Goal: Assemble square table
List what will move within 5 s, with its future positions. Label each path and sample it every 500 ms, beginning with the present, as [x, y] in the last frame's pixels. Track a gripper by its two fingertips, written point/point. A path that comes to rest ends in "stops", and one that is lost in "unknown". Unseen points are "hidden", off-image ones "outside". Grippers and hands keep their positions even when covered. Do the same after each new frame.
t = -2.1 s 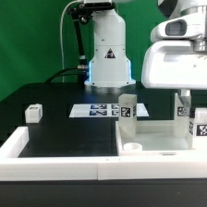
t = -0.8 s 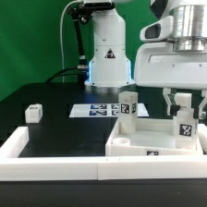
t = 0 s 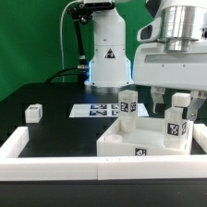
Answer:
gripper: [164, 114]/[186, 118] [162, 112]/[194, 117] [132, 90]/[171, 92] [121, 89]/[159, 90] [93, 88]/[130, 90] [79, 87]/[115, 89] [55, 87]/[89, 91] [17, 81]/[51, 86] [2, 81]/[35, 86] [11, 86]/[43, 90] [21, 92]/[52, 93]

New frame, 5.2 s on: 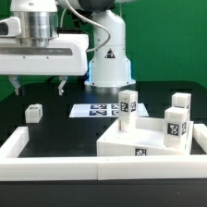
white table leg: [34, 113] [34, 113] [34, 113] [34, 113] [34, 113] [34, 113] [34, 113] [34, 113] [34, 113] [33, 113] [33, 107]
gripper: [24, 96]/[55, 96] [26, 97]/[55, 96] [29, 98]/[58, 96] [20, 103]/[48, 101] [21, 102]/[48, 101] [17, 101]/[44, 100] [16, 101]/[42, 101] [14, 106]/[40, 106] [17, 110]/[42, 109] [25, 111]/[37, 110] [26, 111]/[37, 110]

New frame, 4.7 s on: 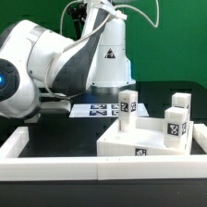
white table leg: [33, 114] [33, 103] [38, 81] [35, 78] [33, 68] [29, 71] [52, 78] [48, 80] [67, 86] [80, 90] [89, 94]
gripper: [26, 111]/[37, 110] [25, 105]/[37, 104] [32, 75]/[44, 74] [29, 77]/[42, 76] [26, 68]/[40, 67] [22, 71]/[36, 70] [46, 74]/[61, 74] [41, 78]/[57, 79] [61, 84]/[77, 85] [73, 89]/[89, 90] [83, 93]/[99, 94]

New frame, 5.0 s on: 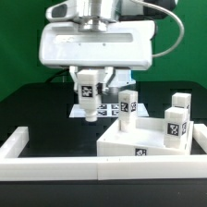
white table leg: [89, 94] [108, 104] [108, 105] [115, 113] [114, 115] [112, 115] [113, 115] stops
gripper: [83, 93]/[99, 94] [100, 102]/[116, 102] [101, 103]/[117, 104] [109, 110]/[124, 111] [110, 113]/[126, 114] [105, 113]/[121, 114] [107, 113]/[122, 114] [107, 113]/[122, 114] [107, 113]/[122, 114] [107, 113]/[122, 114] [108, 110]/[124, 111]

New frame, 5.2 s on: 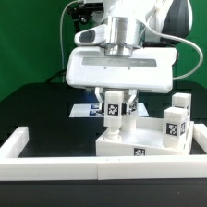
white table leg: [129, 110] [127, 110] [123, 111] stops
white table leg: [181, 114] [180, 114] [177, 114] [176, 114] [176, 114] [176, 114] [176, 114] [176, 114] [176, 114] [176, 114] [175, 113]
white table leg: [175, 129] [175, 129] [176, 130] [177, 130] [177, 130] [177, 130] [177, 130] [177, 130] [177, 130] [176, 130] [181, 128]
white table leg: [114, 115] [113, 118] [113, 123] [114, 123] [114, 123] [114, 123] [114, 123] [114, 123] [113, 123] [112, 123] [118, 123]
gripper: [107, 112]/[122, 113] [106, 116]/[121, 118] [107, 122]/[122, 124] [101, 122]/[129, 125] [98, 121]/[132, 125] [90, 105]/[126, 108] [92, 105]/[128, 106] [93, 108]/[129, 109] [99, 110]/[123, 111] [103, 111]/[119, 111] [112, 110]/[124, 113]

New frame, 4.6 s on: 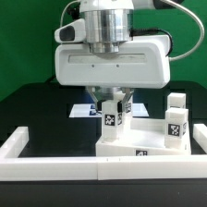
white square tabletop: [146, 139] [149, 138] [152, 138] [153, 137] [153, 137] [153, 137] [153, 137] [152, 137] [152, 137] [154, 137] [154, 136]
white table leg: [123, 111] [121, 111] [120, 112] stops
white table leg: [176, 114] [174, 112] [173, 111] [172, 110] [172, 110] [172, 110] [172, 110] [172, 110] [172, 111] [172, 110] [170, 109]
white table leg: [176, 130] [182, 128] [187, 126] [188, 125] [188, 125] [188, 125] [188, 125] [187, 125] [187, 125] [189, 124] [190, 123]
white table leg: [112, 123] [119, 123] [125, 124] [125, 124] [125, 124] [125, 124] [125, 124] [124, 124] [123, 124] [127, 124] [129, 124]
gripper: [104, 111]/[119, 112] [113, 111]/[124, 113] [121, 111]/[125, 114] [119, 109]/[126, 116] [113, 110]/[134, 116] [110, 111]/[140, 115] [106, 112]/[142, 113] [106, 113]/[143, 112] [115, 113]/[132, 112] [118, 112]/[134, 113] [121, 112]/[133, 114]

